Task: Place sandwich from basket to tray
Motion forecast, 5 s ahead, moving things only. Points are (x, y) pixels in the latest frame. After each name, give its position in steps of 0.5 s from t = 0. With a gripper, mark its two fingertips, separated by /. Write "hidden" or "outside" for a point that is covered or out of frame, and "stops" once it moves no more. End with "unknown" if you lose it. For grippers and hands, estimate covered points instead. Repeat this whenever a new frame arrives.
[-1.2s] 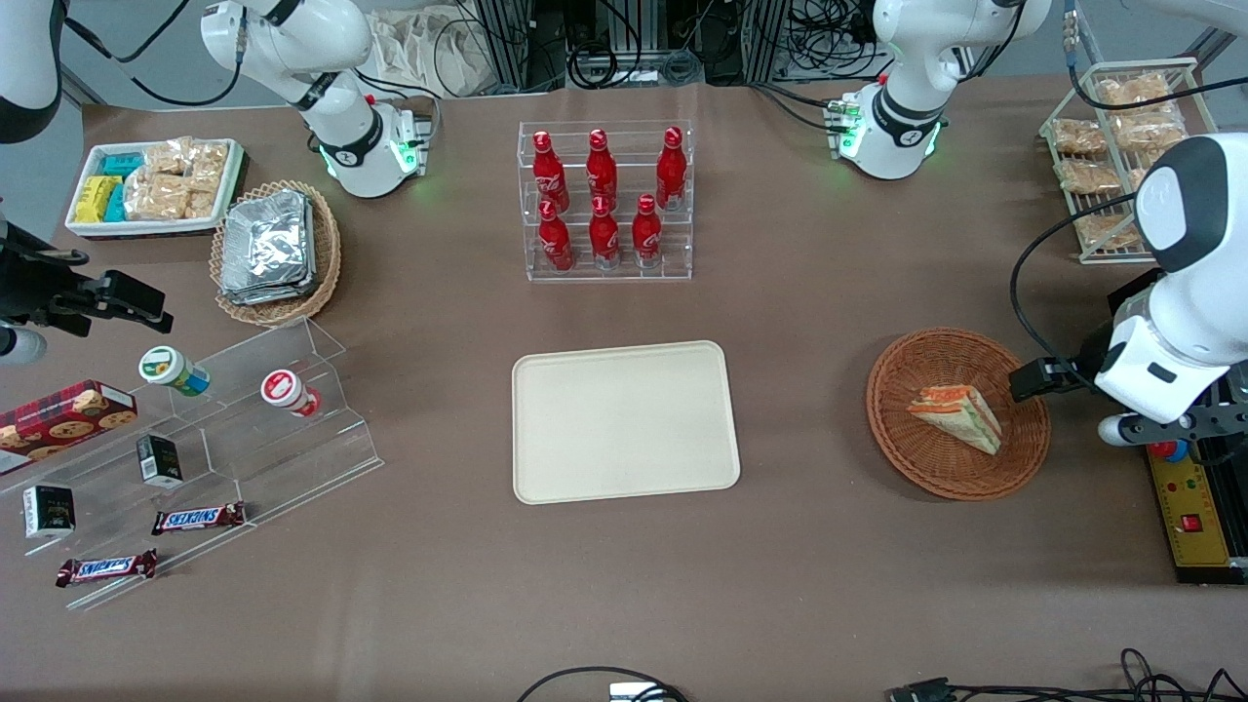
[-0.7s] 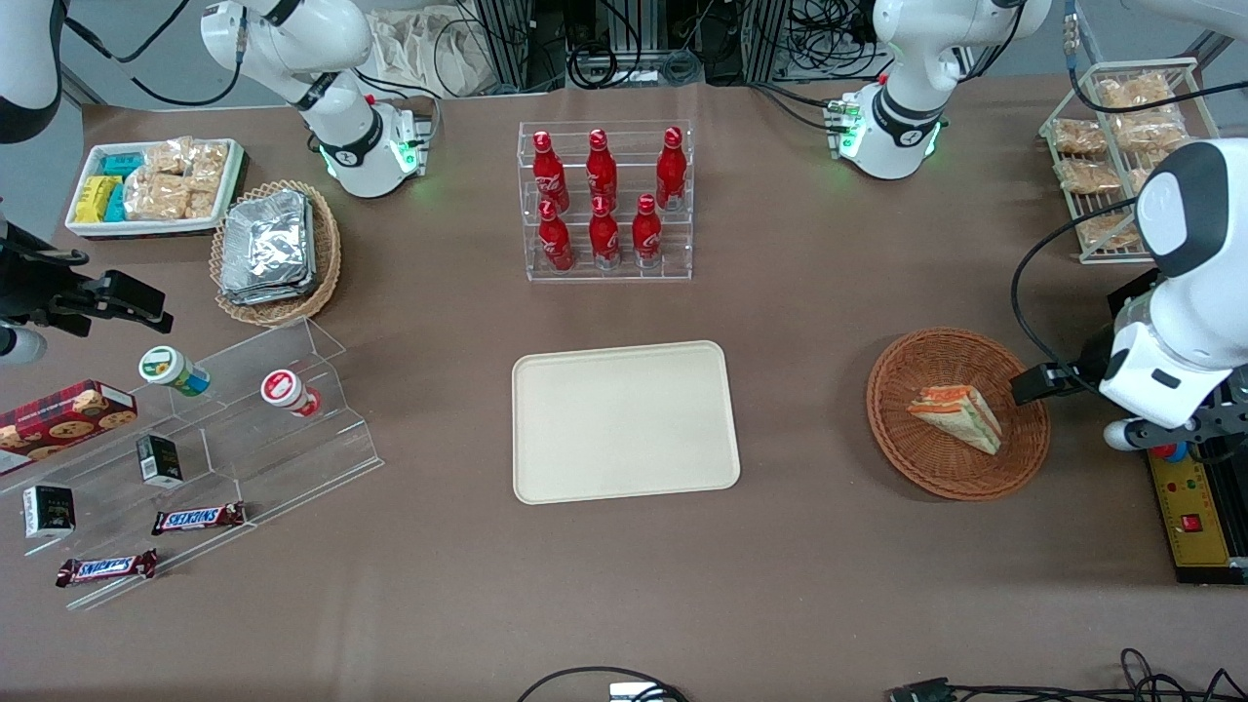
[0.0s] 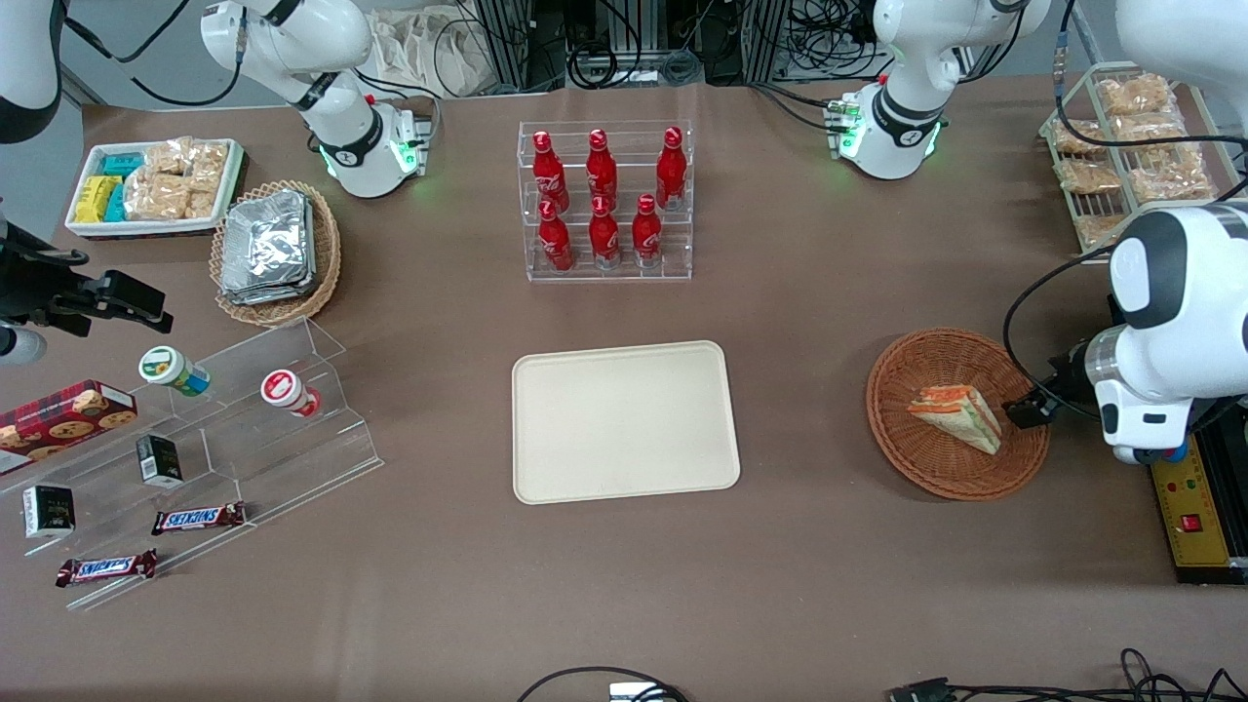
wrapped triangular sandwich: (957, 415) (957, 415) (957, 415) (957, 415) (950, 417) (937, 421) (930, 423) hidden hidden hidden (700, 431)
gripper: (1011, 410)/(1053, 367) (985, 424)/(1009, 377) (966, 425)/(986, 376) (952, 418)/(965, 380) (947, 412)/(951, 399) (962, 408)/(967, 398) (829, 400)/(838, 393) (706, 405)/(716, 402) (692, 418)/(713, 412) (681, 424)/(734, 410) (744, 350)/(802, 340)

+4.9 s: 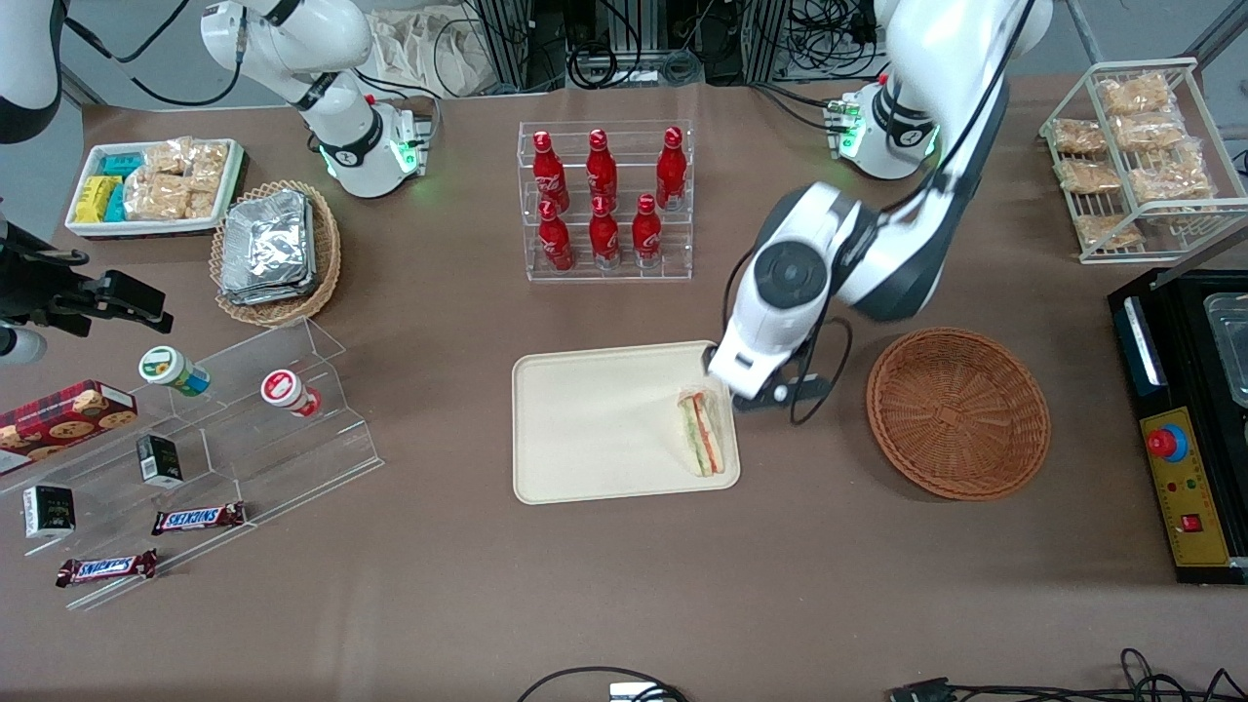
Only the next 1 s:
gripper: (726, 370)/(783, 359) (856, 327)/(920, 320) (1017, 331)/(1090, 325)

